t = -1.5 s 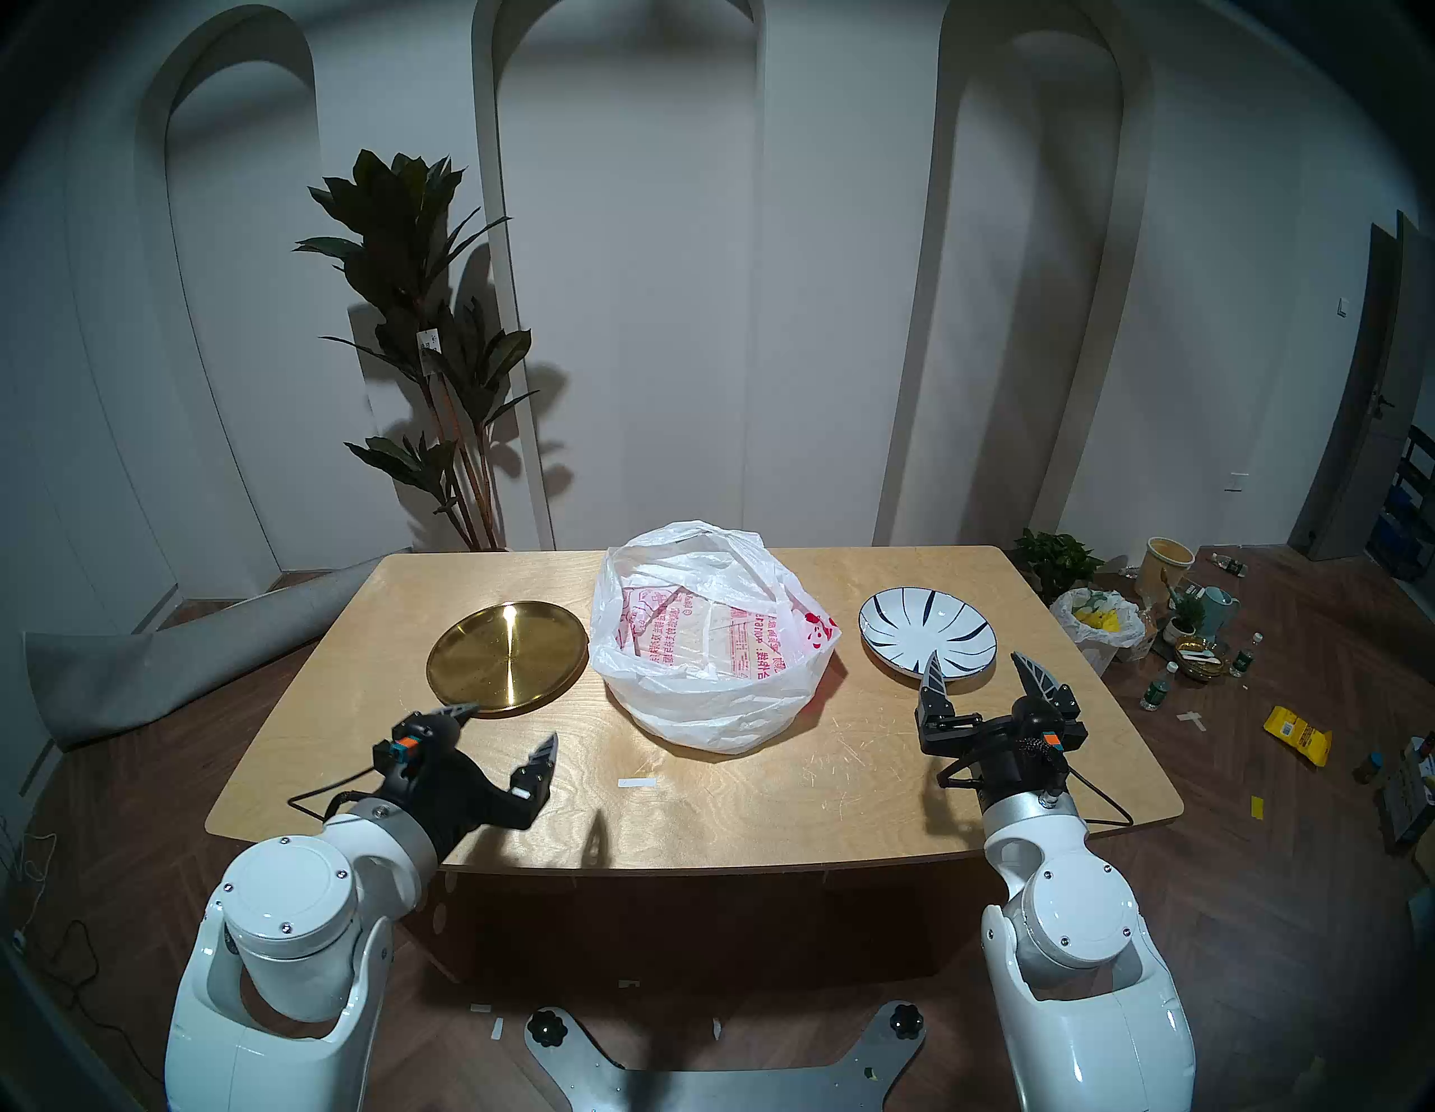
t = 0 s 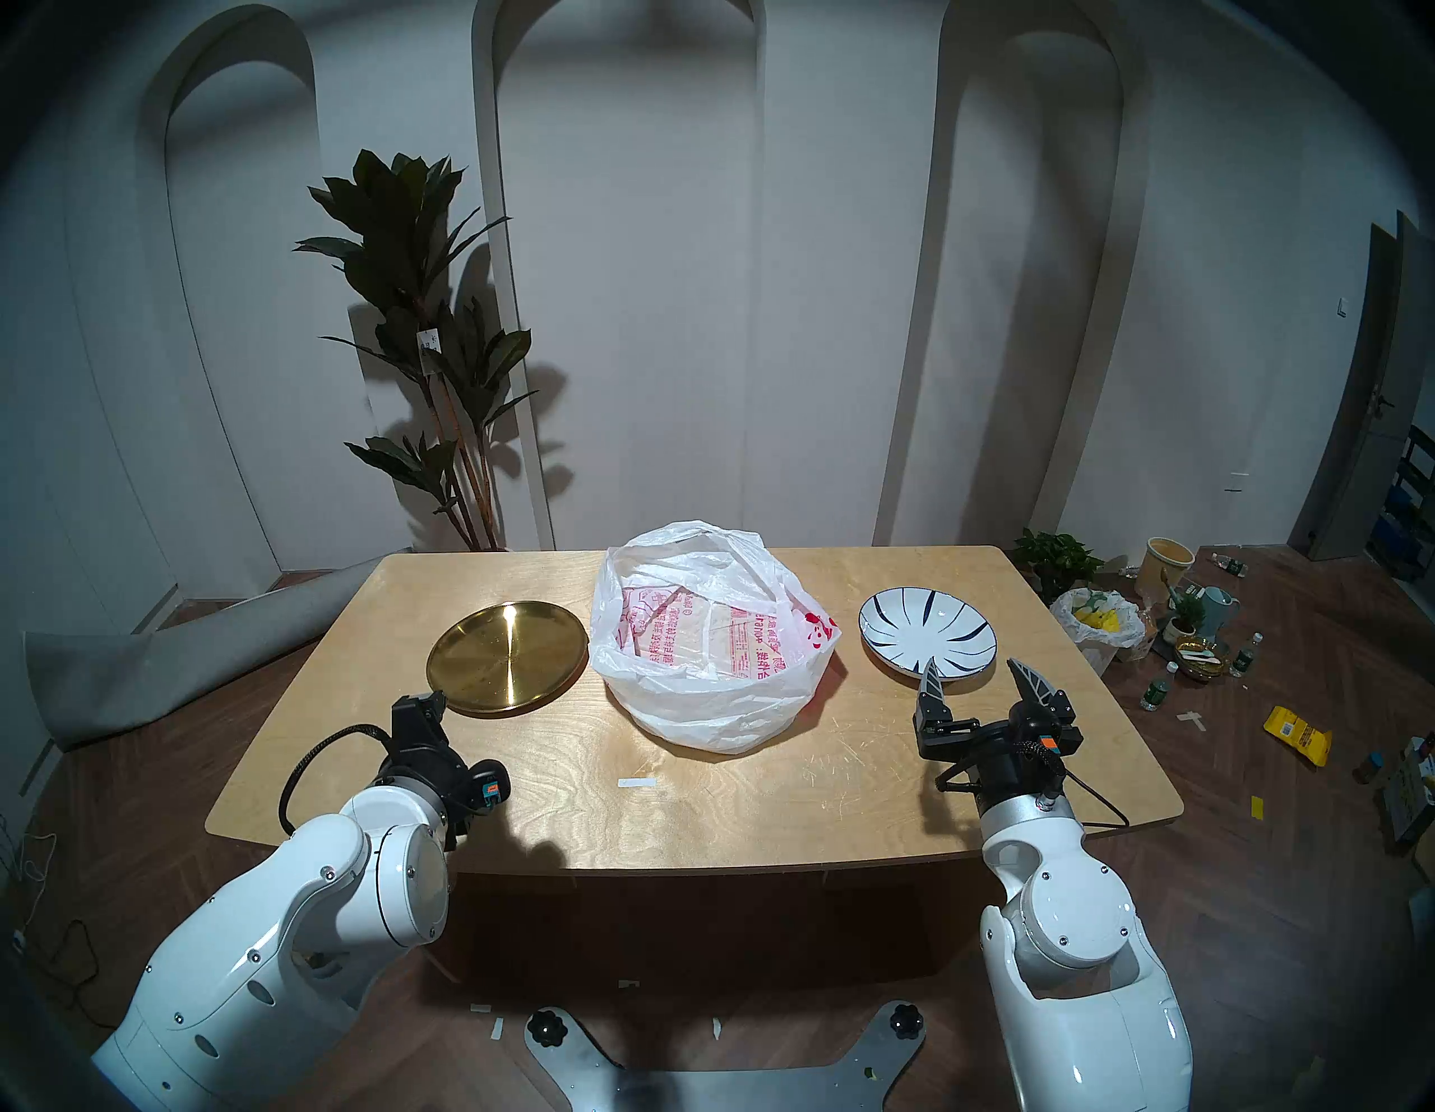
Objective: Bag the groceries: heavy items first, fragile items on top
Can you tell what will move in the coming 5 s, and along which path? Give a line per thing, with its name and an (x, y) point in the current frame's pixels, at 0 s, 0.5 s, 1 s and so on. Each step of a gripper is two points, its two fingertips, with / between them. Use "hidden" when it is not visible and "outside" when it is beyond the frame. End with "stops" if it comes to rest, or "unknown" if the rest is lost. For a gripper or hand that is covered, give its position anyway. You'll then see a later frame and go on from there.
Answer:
gold metal plate: (507, 657) (507, 657) (507, 657) (507, 657) (507, 657) (512, 647) (526, 627) stops
robot's left gripper: (442, 705)/(457, 772) (464, 690)/(459, 754) (493, 679)/(481, 741) (499, 675)/(486, 737) (510, 672)/(501, 733) (526, 672)/(519, 718) (532, 681)/(531, 683) (529, 679)/(529, 681) (501, 685)/(501, 687) (506, 658)/(505, 660) (495, 656)/(495, 658)

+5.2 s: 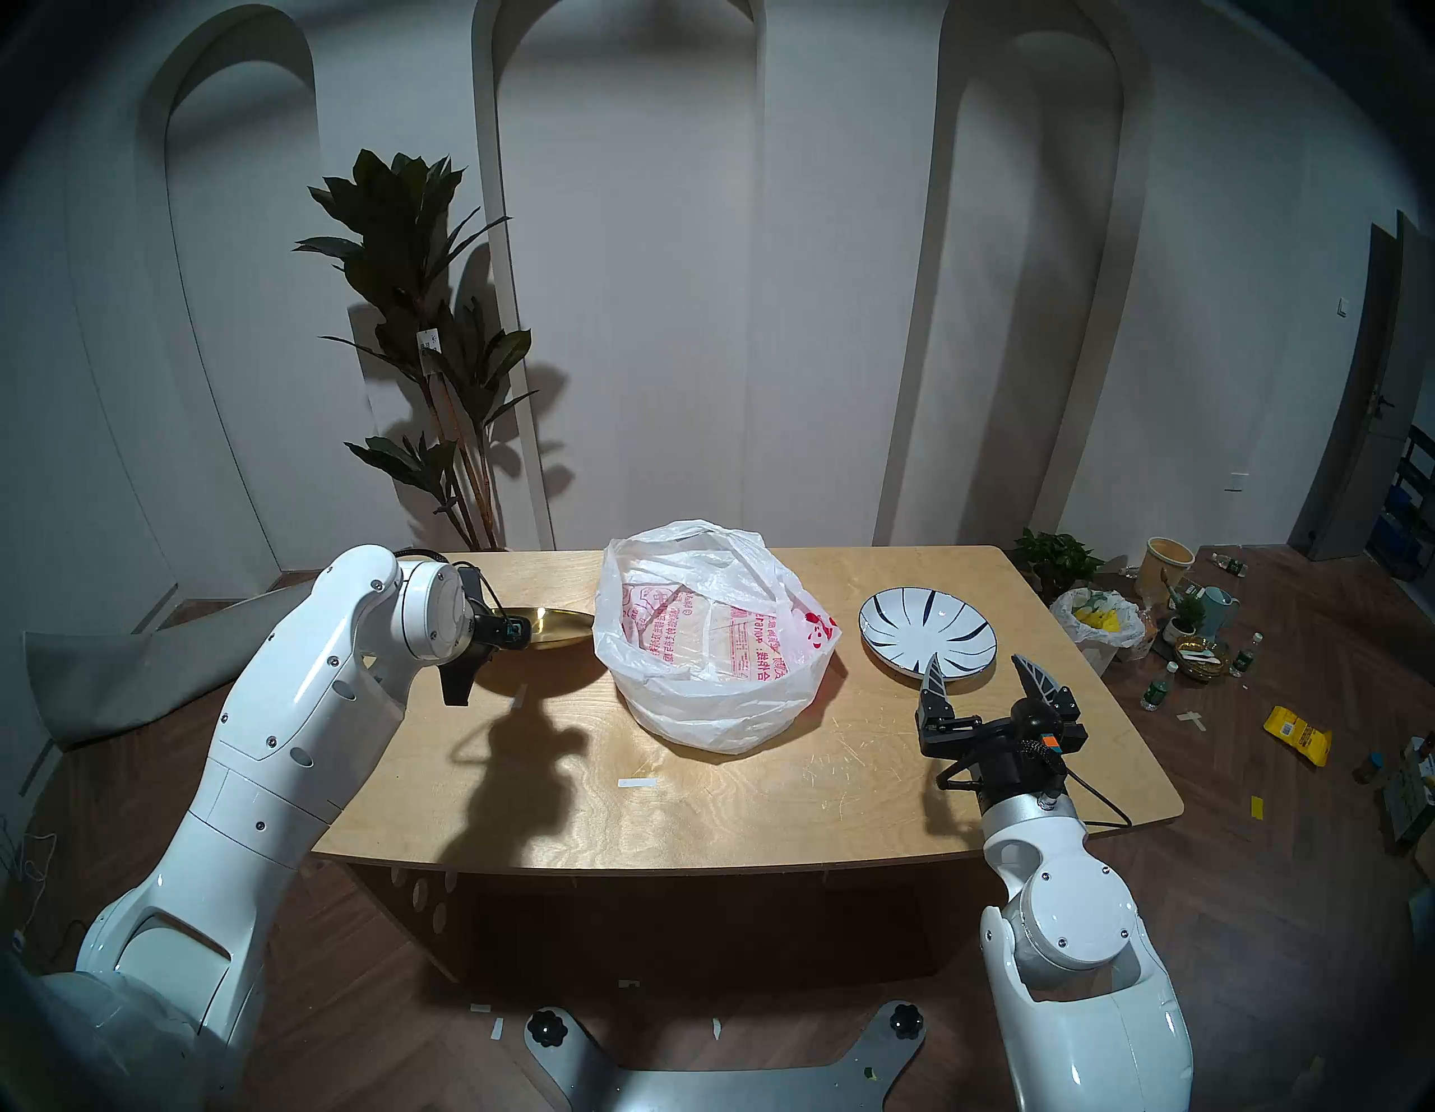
gold metal plate: (520, 628) (508, 611) (519, 597) (566, 588) (613, 579) (657, 583) (687, 597) (704, 598) (718, 600) (722, 614) (721, 629)
robot's left gripper: (488, 648)/(488, 650) (470, 631)/(470, 633) (462, 602)/(462, 604) (488, 564)/(488, 566) (563, 559)/(563, 561) (621, 584)/(621, 586) (652, 601)/(652, 603) (678, 596)/(677, 598) (694, 605)/(694, 607) (707, 625)/(707, 627) (699, 608)/(692, 665)

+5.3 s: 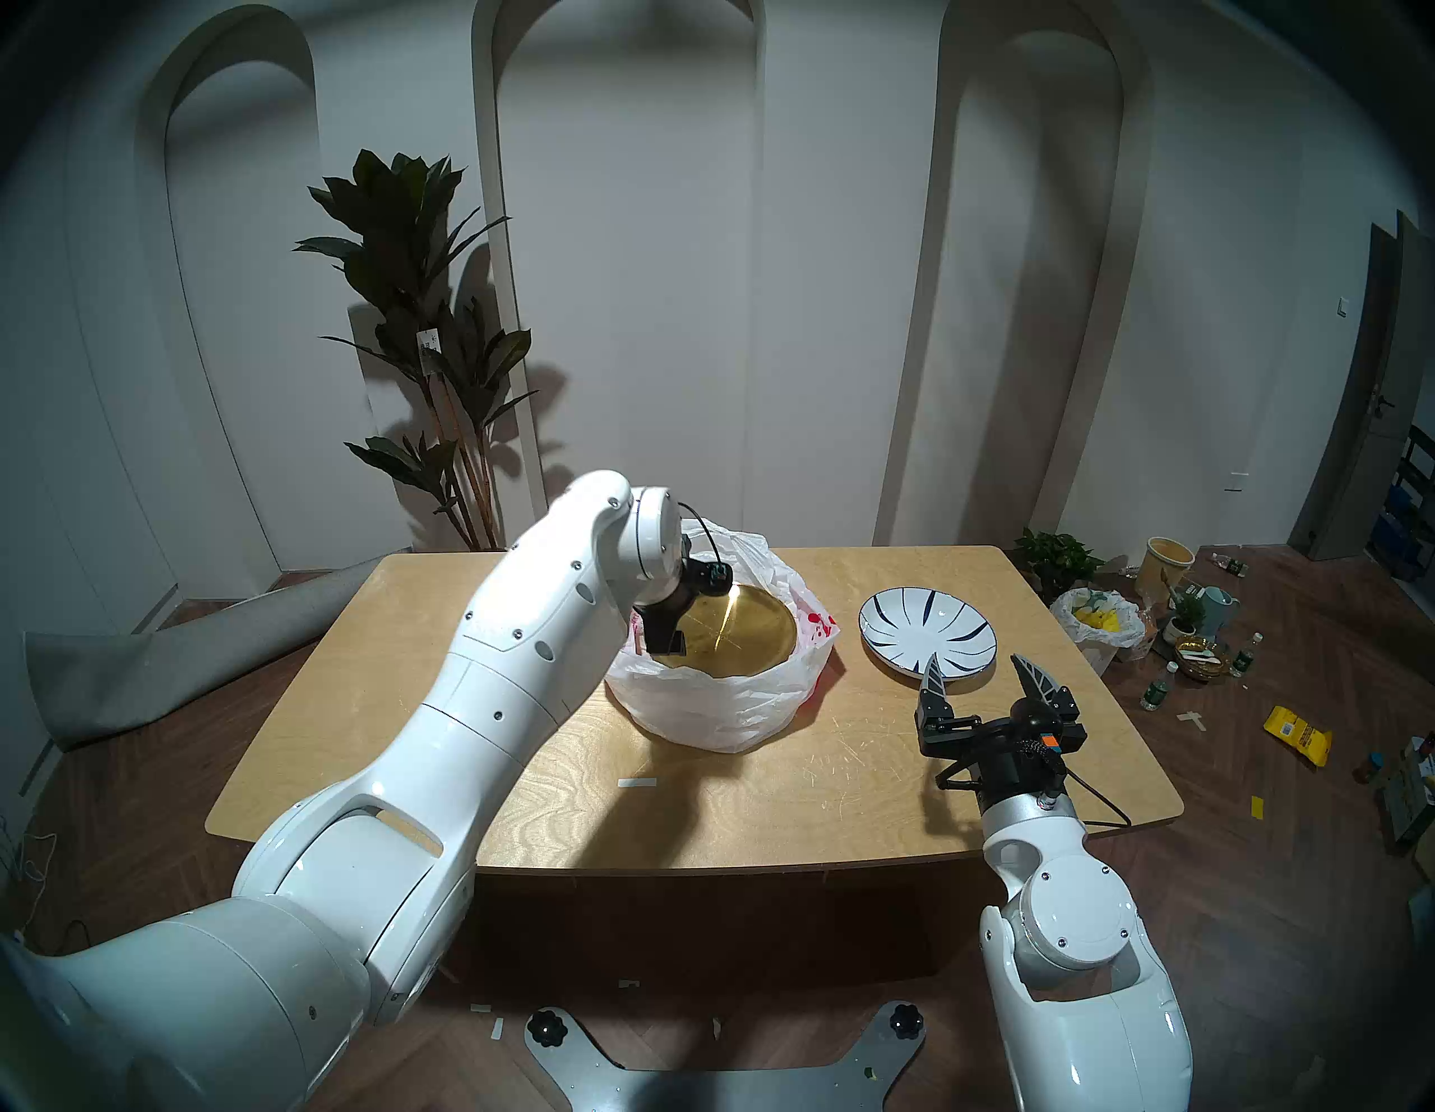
robot's left gripper: (681, 581)/(678, 641) (598, 530)/(611, 590) (541, 569)/(563, 629) (538, 590)/(564, 654) (513, 589)/(546, 653) (450, 598)/(499, 649) (463, 615)/(515, 658) (479, 607)/(528, 655) stops
robot's right gripper: (1002, 652)/(927, 654) (1004, 651)/(930, 653) (1035, 585)/(958, 598) (1007, 573)/(947, 615) (953, 580)/(923, 641) (927, 608)/(926, 675) (946, 613)/(950, 677) (937, 640)/(941, 700) (937, 644)/(944, 702) (921, 629)/(928, 684) (910, 632)/(920, 686)

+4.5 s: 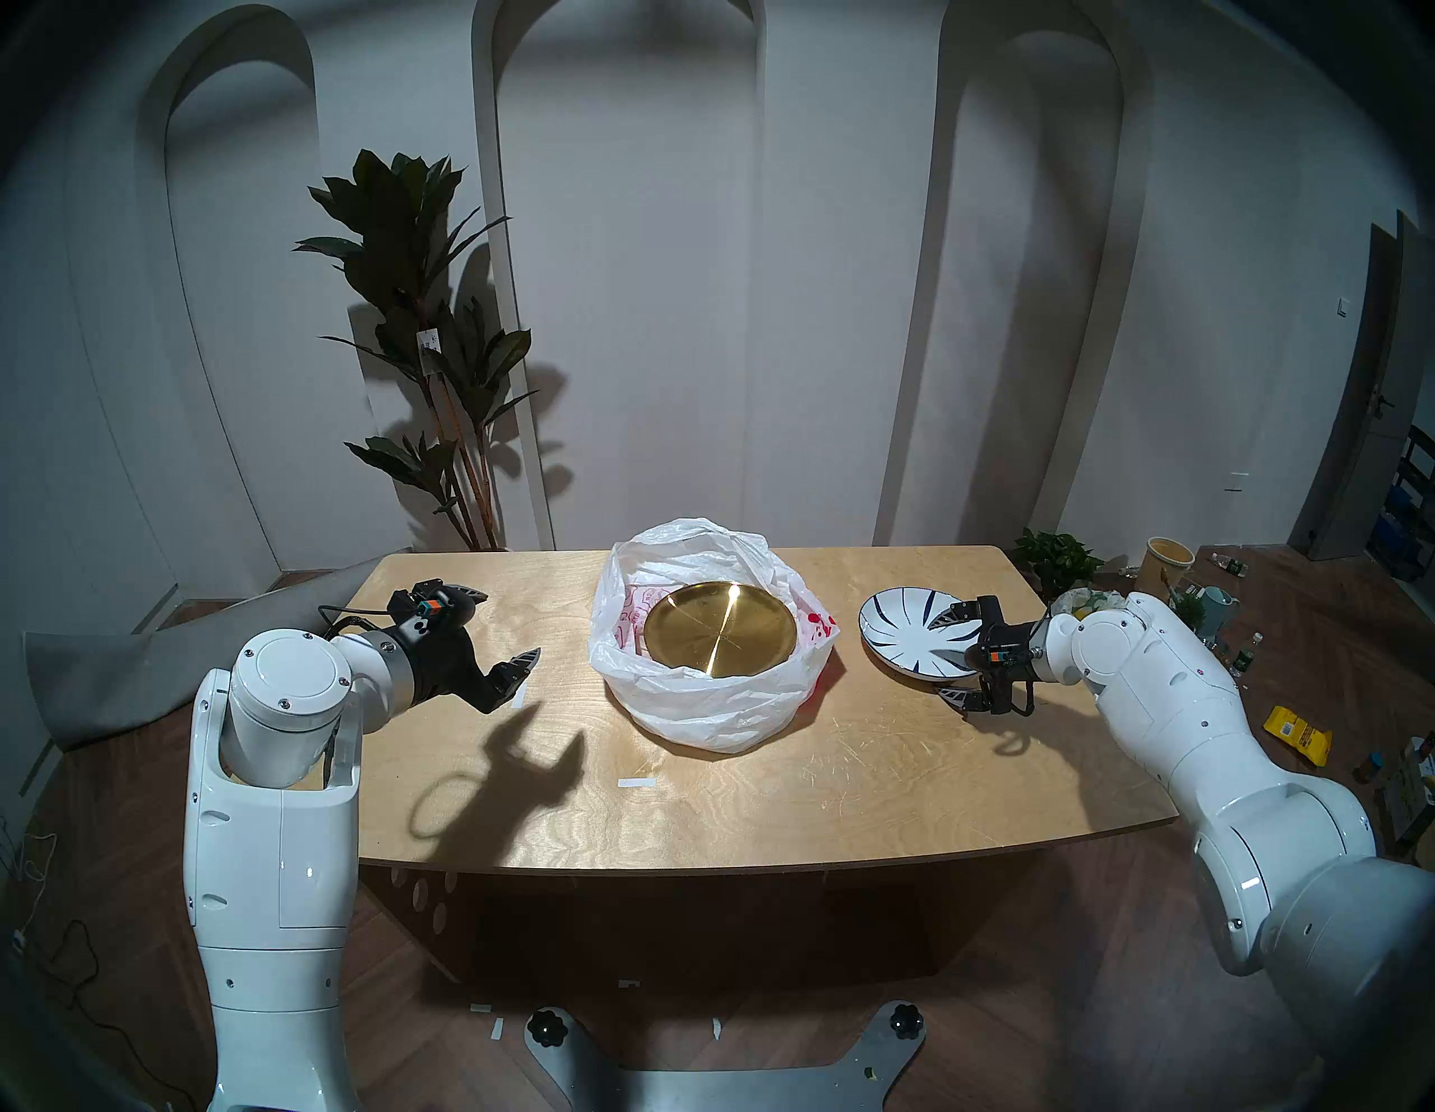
white plate with dark stripes: (926, 632) (922, 623) (917, 614) (922, 594) (915, 565) (849, 572) (784, 579) (728, 589) (712, 605) stops
robot's right gripper: (921, 629)/(928, 684) (910, 632)/(920, 686) (912, 646)/(912, 647) (910, 614)/(911, 615) (906, 585)/(907, 587) (834, 545)/(835, 546) (749, 555)/(749, 557) (727, 621)/(728, 623) (707, 647)/(707, 649) (697, 633)/(698, 634) (684, 550)/(697, 606)

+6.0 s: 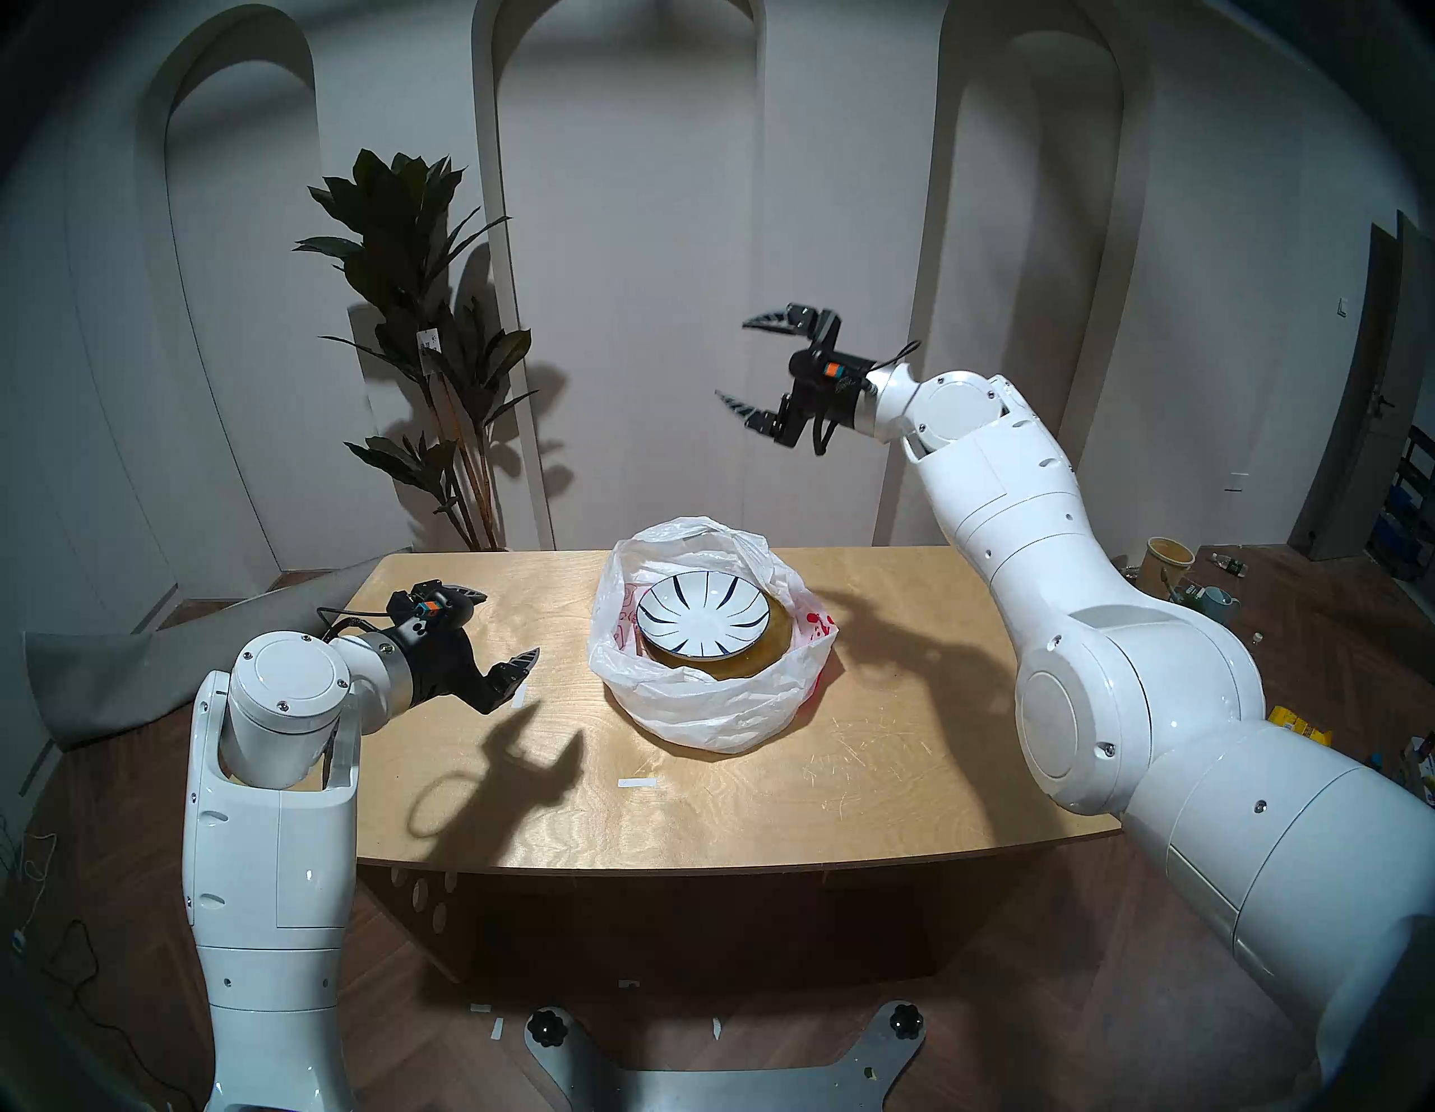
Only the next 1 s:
robot's right gripper: (732, 327)/(709, 393) (873, 317)/(821, 357) (886, 425)/(832, 448)

